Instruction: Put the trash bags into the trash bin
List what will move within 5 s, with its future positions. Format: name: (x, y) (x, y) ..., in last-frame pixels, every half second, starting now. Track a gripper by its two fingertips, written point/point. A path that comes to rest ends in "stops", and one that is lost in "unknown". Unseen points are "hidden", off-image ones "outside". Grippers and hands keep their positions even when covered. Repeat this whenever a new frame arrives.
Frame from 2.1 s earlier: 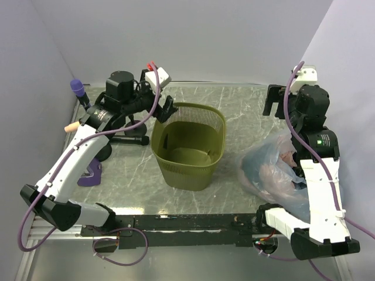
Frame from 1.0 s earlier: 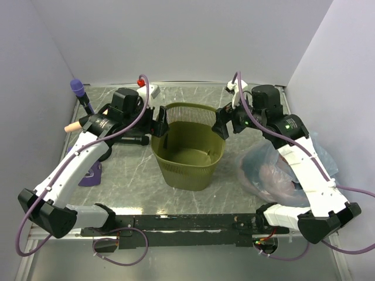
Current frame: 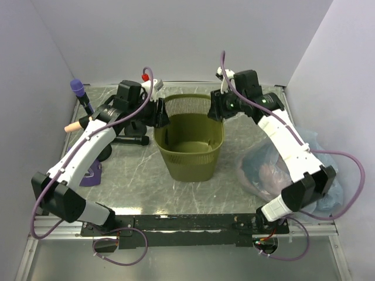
olive green mesh trash bin: (189, 137) (184, 116) (176, 100) (177, 98) (177, 98) (177, 97) (178, 94) stops
robot's left gripper: (162, 120)/(171, 122) (155, 96)/(166, 99) (149, 71)/(161, 73) (142, 68)/(160, 70) (132, 89)/(146, 97) (155, 113)/(155, 113) (157, 102)/(157, 102) (155, 104)/(161, 107) (173, 119)/(180, 124) (177, 119)/(184, 124) (177, 122)/(184, 128)
robot's right gripper: (207, 116)/(216, 113) (200, 94)/(208, 91) (194, 77)/(203, 73) (192, 73)/(207, 67) (210, 94)/(227, 84) (199, 122)/(201, 121) (192, 109)/(194, 108) (223, 128)/(231, 123) (290, 149)/(293, 148) (285, 165)/(302, 165) (299, 164)/(312, 165)

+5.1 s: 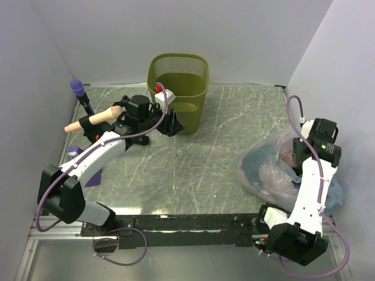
black trash bag: (305, 167) (305, 167) (305, 164) (287, 147) (255, 118) (230, 91) (224, 86) (224, 87) (217, 93) (203, 99) (202, 96)
robot's left gripper: (177, 122)/(184, 128) (179, 120)/(186, 125) (179, 120)/(186, 125) (183, 115)/(191, 120) (189, 99)/(196, 110) (197, 95)/(206, 109) (206, 97)/(214, 113) (217, 102)/(218, 102) (204, 94)/(204, 94) (203, 93)/(203, 93) (200, 92)/(200, 92)
robot's right gripper: (300, 165)/(312, 165) (301, 169)/(316, 167) (305, 166)/(305, 166) (293, 144)/(293, 144) (268, 102)/(268, 102) (242, 84)/(242, 84) (237, 78)/(237, 78) (236, 83)/(236, 83) (252, 86)/(256, 87) (227, 113)/(241, 103) (209, 114)/(219, 102)

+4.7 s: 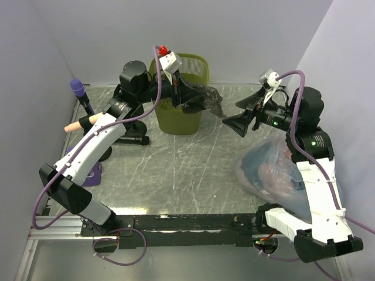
black trash bag: (203, 100) (201, 95) (206, 98) (209, 100) (217, 103) (225, 96) (216, 132) (213, 133) (214, 132) (211, 126) (208, 127)
robot's left gripper: (202, 93)/(202, 93) (196, 92)/(196, 92) (178, 86)/(181, 91) (181, 117)/(188, 128) (197, 105)/(204, 116) (206, 106)/(206, 107) (174, 77)/(184, 94) (197, 110)/(203, 121) (217, 119)/(222, 129) (208, 115)/(208, 115) (196, 109)/(196, 109)
robot's right gripper: (222, 118)/(234, 103) (214, 106)/(215, 104) (230, 99)/(230, 99) (232, 91)/(232, 91) (232, 84)/(232, 84) (241, 74)/(241, 74) (226, 113)/(226, 113) (223, 117)/(223, 117) (223, 117)/(223, 117) (230, 120)/(230, 120) (233, 142)/(235, 131)

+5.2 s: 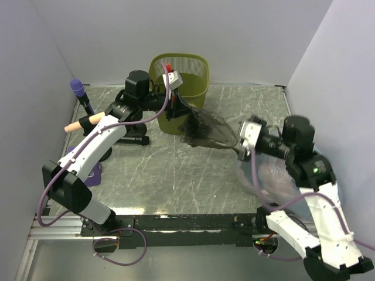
black trash bag: (207, 129) (196, 144) (192, 142) (195, 139) (212, 122) (226, 112) (220, 123) (218, 118) (218, 115) (231, 97) (252, 41)
robot's left gripper: (194, 111)/(194, 111) (190, 123)/(190, 123) (187, 120)/(187, 120) (188, 117)/(188, 117) (183, 115)/(186, 124) (178, 113)/(189, 125) (191, 122)/(196, 127) (192, 98)/(192, 98) (174, 85)/(174, 85) (182, 54)/(182, 54) outside
robot's right gripper: (230, 145)/(237, 122) (211, 128)/(219, 114) (202, 133)/(206, 129) (202, 131)/(203, 131) (222, 102)/(222, 102) (228, 97)/(228, 97) (229, 105)/(229, 105) (240, 97)/(240, 97) (252, 94)/(252, 94) (272, 44)/(272, 44) outside

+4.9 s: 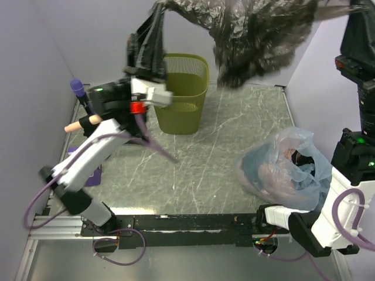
black trash bag: (255, 32) (236, 87) (236, 76) (241, 47) (237, 56) (213, 134) (216, 141) (217, 127) (203, 143) (189, 159) (206, 132)
robot's left gripper: (166, 3)/(166, 3) (199, 101)/(199, 101) (195, 87)/(195, 87) (203, 48)/(203, 48) (184, 55)/(184, 55) (176, 146)/(176, 146) (186, 113)/(186, 113) (196, 55)/(196, 55) (192, 36)/(192, 36) (182, 139)/(182, 139) (186, 111)/(186, 111)
robot's right gripper: outside (262, 101)/(262, 101) (277, 91)/(277, 91) (282, 48)/(282, 48) (295, 71)/(295, 71) (244, 161)/(244, 161) (256, 108)/(256, 108) (288, 42)/(288, 42) (300, 71)/(300, 71) (244, 150)/(244, 150) (253, 117)/(253, 117)

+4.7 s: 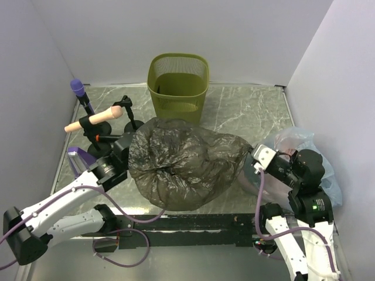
olive green mesh trash bin: (178, 93) (178, 93) (178, 93) (178, 93) (178, 93) (178, 93) (178, 93) (178, 93) (179, 96) (182, 106) (187, 115)
black trash bag: (185, 163) (216, 119) (247, 74) (214, 158) (221, 177) (226, 162) (251, 119) (272, 101) (287, 98) (302, 97) (309, 99)
robot's left gripper: (178, 138)/(178, 138) (197, 58)/(197, 58) (203, 115)/(203, 115) (190, 128)/(190, 128) (175, 98)/(182, 124) (173, 80)/(183, 100) (171, 67)/(181, 86) (178, 91)/(182, 106) (185, 106)/(185, 106) (190, 122)/(190, 122) (194, 128)/(194, 128)
robot's right gripper: (245, 146)/(245, 146) (269, 83)/(269, 83) (262, 133)/(262, 133) (255, 145)/(255, 145) (259, 123)/(259, 123) (262, 107)/(262, 107) (334, 106)/(334, 106) (354, 108)/(354, 108) (366, 100)/(366, 100) (361, 102)/(361, 102) (360, 103)/(360, 103)

